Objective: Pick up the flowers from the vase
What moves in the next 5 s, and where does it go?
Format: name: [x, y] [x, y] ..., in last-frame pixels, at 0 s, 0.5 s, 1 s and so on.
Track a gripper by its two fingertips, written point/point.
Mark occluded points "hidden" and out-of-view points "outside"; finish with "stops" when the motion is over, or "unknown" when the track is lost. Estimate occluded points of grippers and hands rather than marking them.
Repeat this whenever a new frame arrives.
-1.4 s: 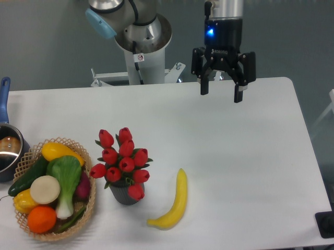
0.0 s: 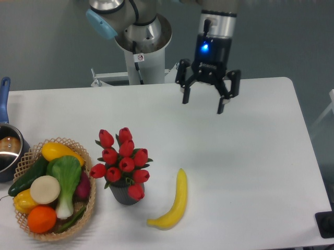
red tulip bouquet: [122, 165] [122, 165] [122, 165] [122, 165] [122, 165] [122, 165] [122, 165] [121, 165] [119, 166] [113, 169] [112, 170]
gripper: [220, 112]/[188, 103] [181, 124]/[152, 110] [162, 136]/[134, 118] [152, 153]/[126, 133] [149, 167]/[124, 146] [145, 170]/[121, 148] [141, 174]/[117, 151] [136, 181]/[114, 157] [131, 181]/[109, 158] [124, 179]/[112, 166] [122, 177]/[113, 167]

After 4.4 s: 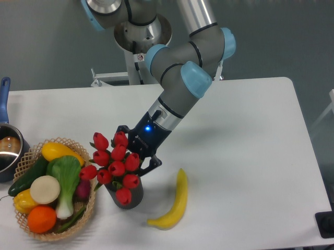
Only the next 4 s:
red tulip bouquet: [113, 169] [112, 170] [113, 164] [121, 156] [132, 148] [149, 132] [172, 117] [191, 109] [208, 103]
gripper: [125, 179]/[111, 165] [122, 178]/[113, 167] [121, 175]/[113, 166] [127, 166]/[118, 157] [130, 163]/[119, 154] [143, 152]/[130, 142] [159, 141]/[145, 132] [191, 130]/[176, 121] [199, 129]/[183, 120]

